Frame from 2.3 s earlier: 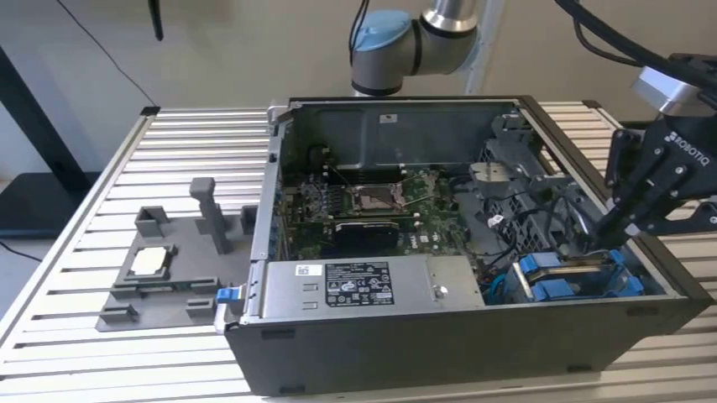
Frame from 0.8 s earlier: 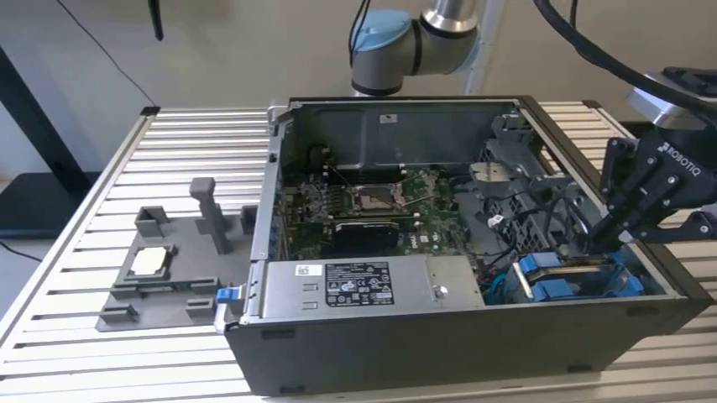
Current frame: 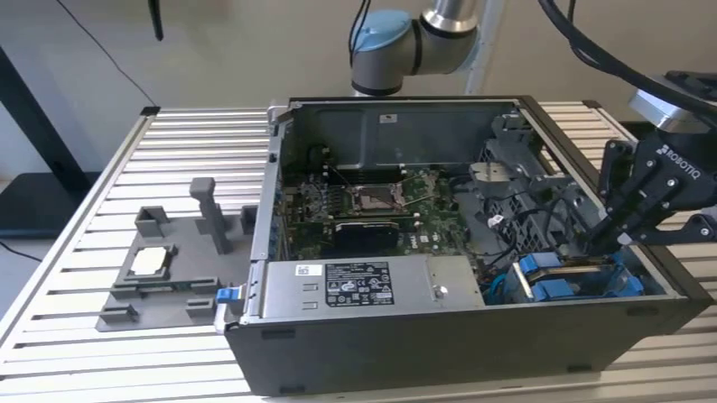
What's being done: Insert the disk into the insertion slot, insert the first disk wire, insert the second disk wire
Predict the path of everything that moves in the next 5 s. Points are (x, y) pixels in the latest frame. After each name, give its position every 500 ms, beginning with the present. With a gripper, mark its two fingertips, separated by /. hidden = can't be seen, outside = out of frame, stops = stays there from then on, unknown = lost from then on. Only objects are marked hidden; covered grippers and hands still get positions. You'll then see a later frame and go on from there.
gripper: (596, 241)/(601, 248) (596, 242)/(602, 250) (596, 243)/(602, 250) (593, 242)/(599, 249) (592, 243)/(597, 250) (591, 243)/(596, 250) (591, 243)/(596, 250) (591, 244)/(596, 251) (588, 247)/(593, 254) (585, 251)/(590, 258) (584, 253)/(588, 260)

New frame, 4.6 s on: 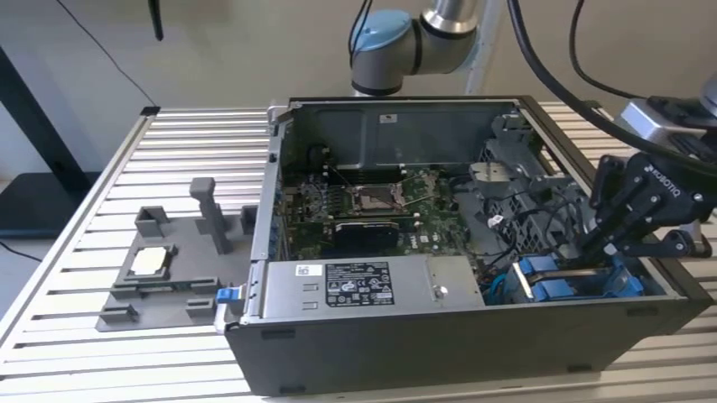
gripper: (585, 252)/(589, 259) (584, 253)/(588, 260) (583, 253)/(588, 260) (584, 247)/(592, 259) (594, 235)/(602, 247) (603, 221)/(612, 234) (610, 211)/(620, 223) (612, 204)/(622, 216) (607, 200)/(616, 212) (596, 196)/(605, 208) (584, 193)/(592, 205)

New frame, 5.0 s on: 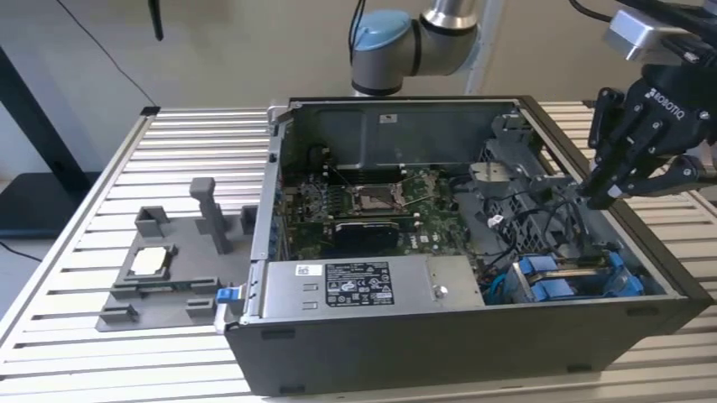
gripper: (584, 193)/(592, 205) (575, 191)/(583, 202) (570, 186)/(578, 198) (563, 181)/(571, 192) (555, 177)/(562, 188) (552, 175)/(559, 185) (546, 176)/(553, 187) (543, 182)/(551, 193) (537, 187)/(544, 197) (530, 189)/(538, 200) (527, 191)/(534, 200)

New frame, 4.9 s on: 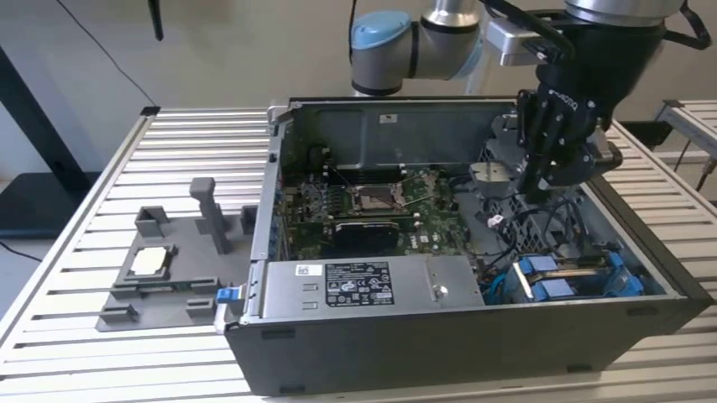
gripper: (527, 191)/(534, 200) (529, 194)/(530, 195) (529, 192)/(529, 193) (529, 188)/(537, 198) (531, 187)/(541, 200) (531, 188)/(541, 201) (535, 194)/(538, 197) (538, 201)/(541, 205) (541, 211)/(544, 215) (544, 220)/(547, 224) (550, 226)/(554, 231)

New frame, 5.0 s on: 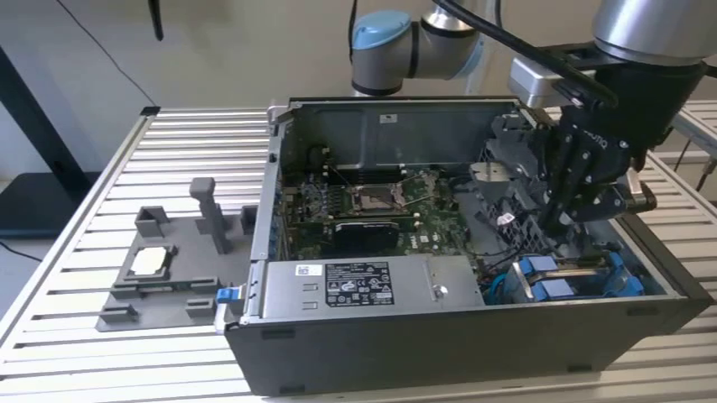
gripper: (550, 226)/(554, 231) (559, 227)/(562, 232) (564, 228)/(568, 232) (566, 229)/(569, 233) (569, 232)/(572, 236) (568, 235)/(571, 240) (566, 240)/(569, 244) (564, 244)/(567, 248) stops

